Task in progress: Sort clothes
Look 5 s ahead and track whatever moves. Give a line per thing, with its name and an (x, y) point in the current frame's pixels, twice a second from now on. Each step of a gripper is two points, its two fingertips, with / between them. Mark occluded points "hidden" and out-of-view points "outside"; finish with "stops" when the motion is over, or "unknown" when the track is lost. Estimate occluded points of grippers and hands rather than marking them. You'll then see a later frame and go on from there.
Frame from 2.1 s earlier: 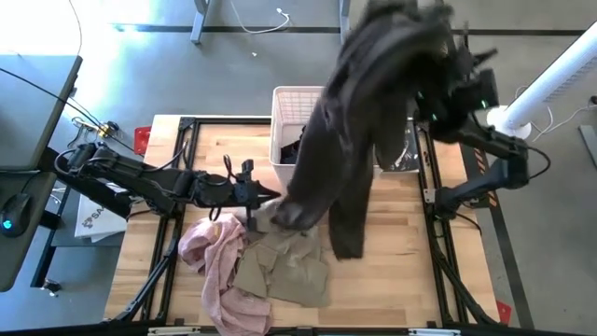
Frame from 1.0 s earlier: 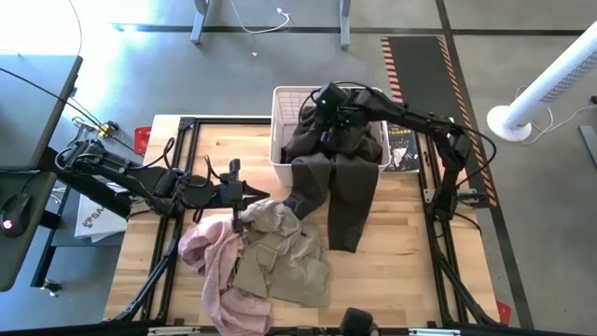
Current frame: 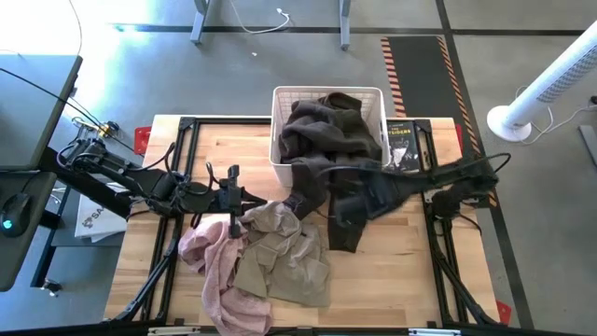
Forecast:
dark brown trousers: (332, 163) (332, 163) (328, 157) (327, 151) (325, 140) (325, 133) (326, 137) stops
robot's left gripper: (267, 201)/(267, 201) (268, 201)/(268, 201) (276, 212)/(276, 212) (299, 204)/(299, 204) (275, 184)/(275, 184) (264, 183)/(264, 183) (266, 184)/(266, 184) (267, 188)/(267, 188) stops
robot's right gripper: (351, 195)/(357, 178) (363, 202)/(375, 192) (323, 202)/(328, 191) (302, 201)/(308, 191) (292, 183)/(292, 183) (315, 106)/(316, 105) (317, 155)/(317, 154) (319, 146)/(323, 138) (300, 131)/(302, 121) (323, 165)/(320, 156) (314, 150)/(313, 140)

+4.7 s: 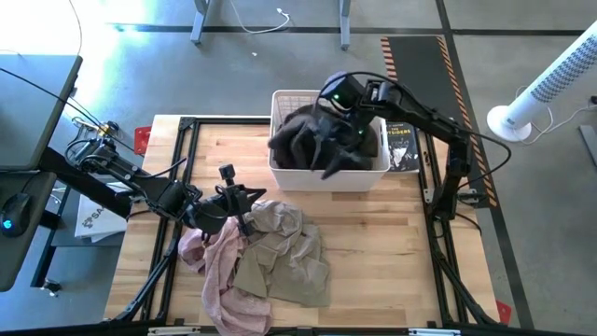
dark brown trousers: (324, 139) (324, 140) (329, 139) (331, 139) (332, 140) (334, 140) stops
khaki garment: (284, 255) (284, 255) (284, 255) (284, 255) (284, 255) (284, 255) (284, 255) (284, 255) (284, 255) (284, 234) (285, 184)
white plastic basket: (328, 141) (328, 141) (333, 140) (335, 140) (336, 140) (339, 141) (342, 142) stops
robot's left gripper: (266, 189)/(266, 189) (266, 189)/(266, 189) (266, 189)/(266, 189) (266, 187)/(267, 187) (267, 189)/(267, 189) (267, 188)/(267, 188) (265, 195)/(265, 195) (261, 207)/(261, 207) (259, 216)/(259, 216) (258, 230)/(258, 230) (248, 218)/(248, 218)
robot's right gripper: (323, 177)/(313, 170) (297, 146)/(297, 136) (320, 155)/(324, 148) (323, 139)/(328, 132) (312, 132)/(318, 126) (322, 129)/(328, 122) (311, 190)/(314, 176) (280, 253)/(279, 239) (283, 245)/(287, 224) (288, 241)/(289, 235) (285, 211)/(285, 210)

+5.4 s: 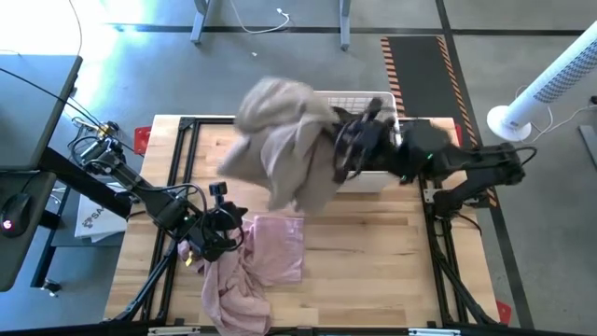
khaki garment: (285, 143) (328, 137) (342, 140) (343, 140) (343, 137) (344, 134) (345, 136) stops
robot's left gripper: (248, 209)/(248, 209) (248, 190)/(248, 190) (248, 177)/(248, 177) (250, 184)/(250, 184) stops
robot's right gripper: (317, 124)/(317, 123) (349, 106)/(349, 106) (345, 127)/(346, 125) (337, 100)/(344, 88) (338, 145)/(339, 137) (333, 150)/(336, 144) (334, 126)/(336, 117) (341, 144)/(346, 139) (346, 133)/(351, 127) (320, 144)/(325, 138) (323, 144)/(328, 137)

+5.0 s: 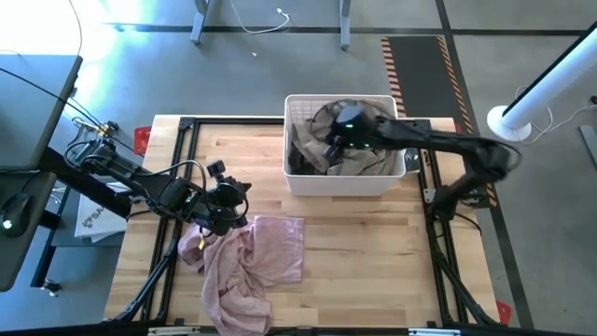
pink garment: (243, 268) (243, 268) (243, 268) (244, 267) (245, 267) (273, 242) (312, 159) (344, 122) (352, 131) (349, 135) (347, 136)
robot's left gripper: (251, 184)/(251, 184) (253, 196)/(253, 196) (233, 256)/(233, 256) (216, 245)/(219, 253) (233, 247)/(236, 254) (259, 230)/(259, 231) (289, 114)/(289, 115) (347, 72)/(347, 73) (323, 130)/(324, 133) (311, 147)/(312, 153) (291, 154)/(293, 160)
robot's right gripper: (323, 144)/(328, 137) (325, 191)/(327, 180) (336, 227)/(338, 215) (329, 235)/(331, 224) (329, 239)/(330, 227) (341, 249)/(342, 237) (386, 238)/(390, 225) (385, 234)/(391, 222) (372, 219)/(376, 208) (355, 131)/(361, 125) (341, 166)/(346, 161)

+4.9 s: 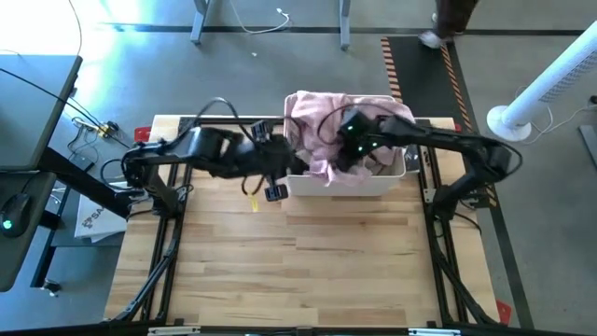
pink garment: (348, 135) (344, 140) (343, 140) (346, 140) (340, 129) (330, 116) (346, 132) (348, 141) (345, 140) (343, 136) (335, 133)
robot's left gripper: (292, 152)/(293, 159) (269, 138)/(272, 143) (239, 135)/(243, 139) (235, 137)/(239, 142) (235, 137)/(239, 142) (235, 137)/(239, 142) (235, 138)/(239, 142) (235, 138)/(239, 142) (237, 141)/(241, 146) stops
robot's right gripper: (338, 158)/(343, 153) (340, 154)/(344, 147) (328, 130)/(334, 121) (320, 143)/(328, 133) (323, 115)/(324, 114) (369, 58)/(370, 57) (355, 89)/(356, 89) (328, 136)/(329, 133) (351, 136)/(357, 128) (371, 165)/(377, 159) (338, 167)/(342, 163)

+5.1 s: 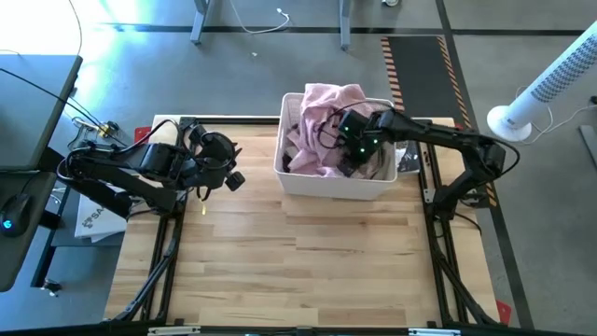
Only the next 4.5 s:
dark brown trousers: (330, 150) (331, 151) (332, 153) (337, 159) stops
khaki garment: (340, 147) (342, 148) (343, 150) (347, 155) stops
pink garment: (333, 133) (333, 138) (335, 143) (340, 151) stops
white plastic basket: (337, 147) (338, 147) (339, 149) (344, 154) stops
robot's left gripper: (238, 142)/(241, 147) (238, 142)/(241, 147) (238, 143)/(241, 147) (238, 143)/(241, 147) (238, 144)/(242, 149) (238, 144)/(242, 148) (238, 144)/(242, 149) (242, 147)/(246, 151) (231, 144)/(235, 148) (227, 162)/(227, 162)
robot's right gripper: (343, 170)/(347, 166) (319, 129)/(321, 121) (325, 152)/(329, 148) (325, 139)/(327, 133) (330, 128)/(335, 123) (326, 156)/(330, 151) (326, 146)/(329, 139) (335, 172)/(338, 166) (363, 145)/(366, 138) (385, 197)/(385, 192)

